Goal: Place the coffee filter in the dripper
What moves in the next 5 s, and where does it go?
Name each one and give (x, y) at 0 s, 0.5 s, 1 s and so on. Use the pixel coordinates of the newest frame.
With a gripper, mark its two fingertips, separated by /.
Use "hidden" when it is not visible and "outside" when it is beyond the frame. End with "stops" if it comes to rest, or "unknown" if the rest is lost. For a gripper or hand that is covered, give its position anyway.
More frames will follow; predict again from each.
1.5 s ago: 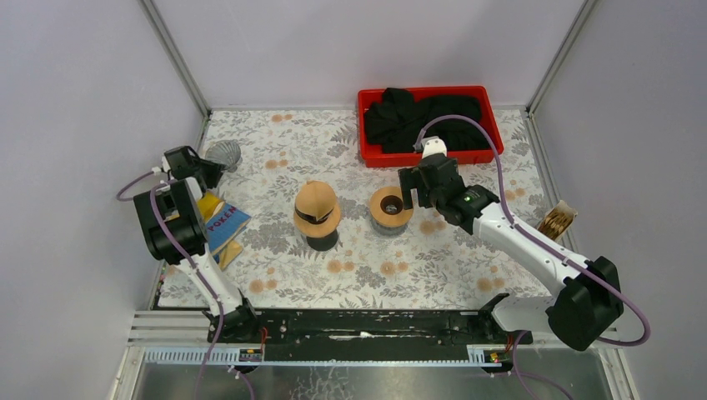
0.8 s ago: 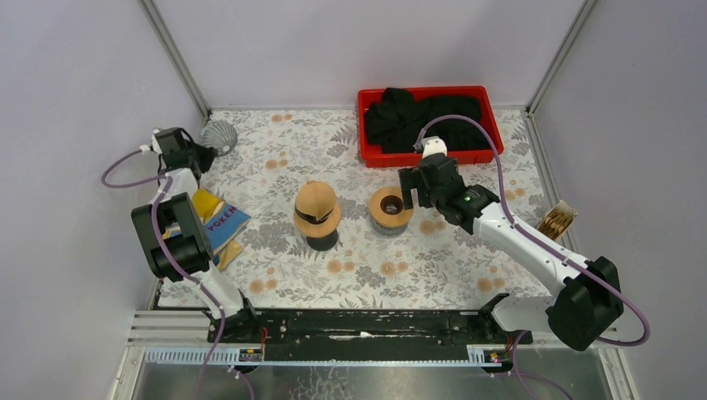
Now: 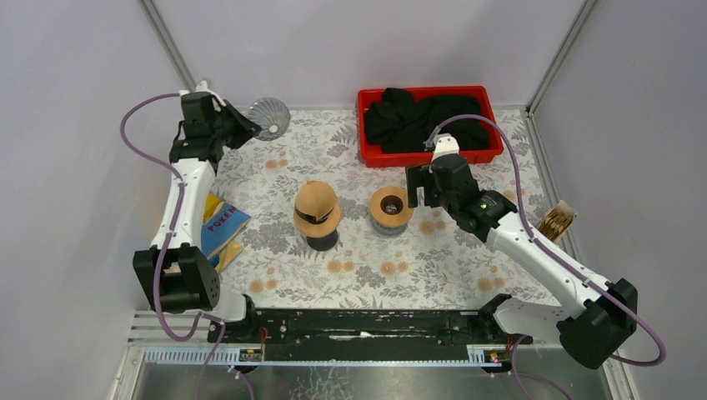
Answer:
ribbed glass dripper: (268, 118) (317, 140) (366, 161) (388, 175) (389, 184) (391, 192) stops
blue and yellow cloth: (210, 229) (204, 228) (199, 227) stops
robot's left gripper: (257, 127)/(258, 126) (309, 135)/(310, 135) (362, 161)/(363, 161) (378, 179)/(379, 180) (380, 187)/(381, 188) (379, 193)/(380, 193) (380, 195)/(381, 195) (376, 192)/(383, 193) (373, 190)/(379, 191) stops
robot's right gripper: (411, 190)/(443, 184) (414, 191)/(446, 185) (421, 189)/(455, 185) (430, 184)/(463, 183) (417, 187)/(447, 186) (404, 189)/(431, 188) (402, 190)/(429, 190) (402, 192)/(428, 192) (400, 193)/(421, 193) (404, 194)/(410, 194) (406, 195)/(408, 195)

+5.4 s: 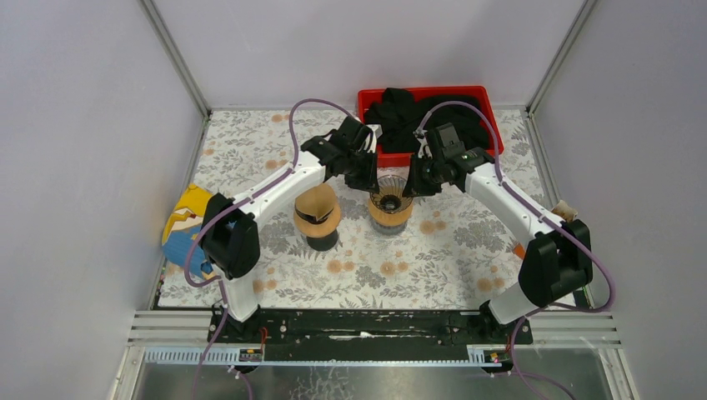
robot's left gripper: (375, 191)/(377, 191) (375, 192)/(377, 192) (374, 192)/(376, 192) (375, 193)/(380, 193) (370, 185)/(384, 187) (326, 153)/(347, 153) (267, 165)/(297, 161) (252, 171)/(285, 165) (246, 171)/(278, 163) stops
robot's right gripper: (404, 195)/(406, 195) (404, 196)/(406, 196) (404, 196)/(406, 196) (404, 196)/(410, 196) (406, 187)/(421, 187) (431, 173)/(457, 175) (477, 180)/(505, 189) (530, 187)/(553, 207) (555, 196)/(569, 214) (558, 206)/(564, 215) (557, 209)/(562, 217)

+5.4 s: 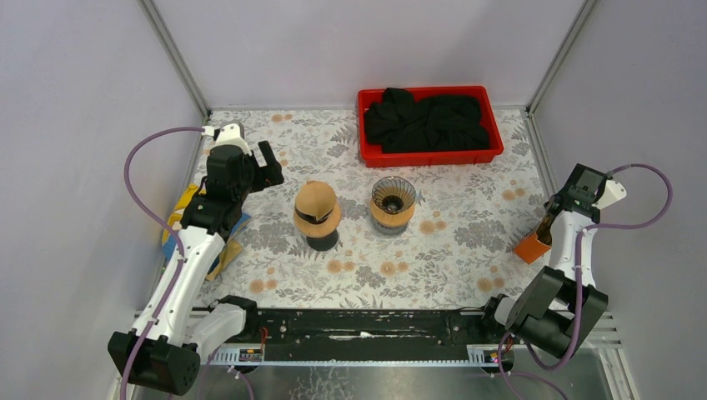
robot's right gripper: (559, 214)/(559, 214) (562, 210)/(563, 211) (561, 214)/(563, 218) (561, 216)/(561, 216) (565, 208)/(565, 208) (555, 198)/(559, 203) (565, 201)/(571, 209) stops

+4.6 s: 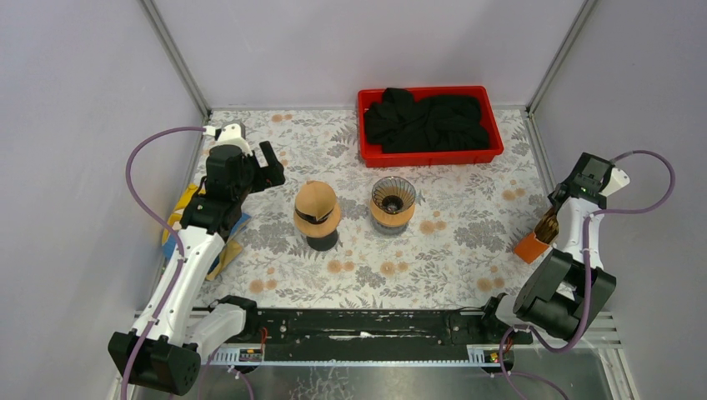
orange coffee filter box: (546, 232) (546, 232) (546, 232) (546, 232) (546, 232) (545, 232) (544, 233) (538, 231) (506, 211) (491, 205) (490, 200)
robot's right gripper: (560, 203)/(566, 209) (561, 206)/(565, 210) (566, 208)/(569, 212) (566, 209)/(568, 212) (563, 212)/(565, 214) (562, 206)/(564, 209) (553, 204)/(559, 211) (550, 208)/(551, 209) (519, 191)/(519, 191) (493, 181)/(493, 181) (494, 174)/(494, 174)

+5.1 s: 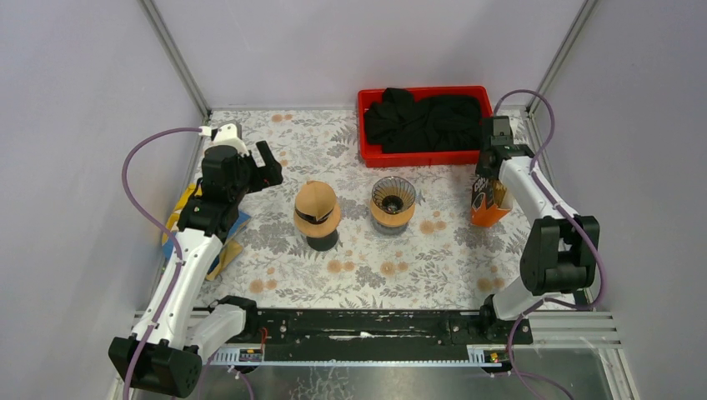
robot's right gripper: (490, 174)/(490, 174) (483, 169)/(491, 171) (502, 168)/(506, 169) (497, 166)/(500, 167) (494, 170)/(497, 171) (493, 170)/(496, 171) (490, 171)/(494, 172) (494, 171)/(494, 171) (500, 163)/(502, 163) (498, 162)/(504, 164) (496, 174)/(501, 176)

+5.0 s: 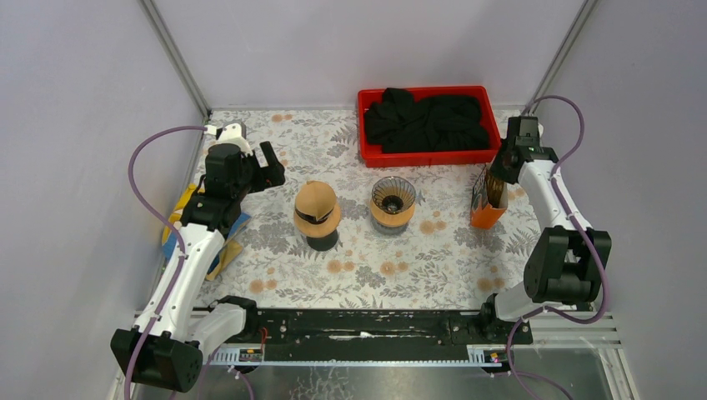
robot's right gripper: (496, 175)/(501, 177) (497, 178)/(502, 180) (496, 179)/(501, 181) (492, 172)/(497, 175) (489, 174)/(492, 175) (491, 170)/(492, 170) (489, 171)/(491, 172) (495, 165)/(495, 165) (492, 159)/(494, 160) (496, 156)/(505, 159) (490, 165)/(501, 169)

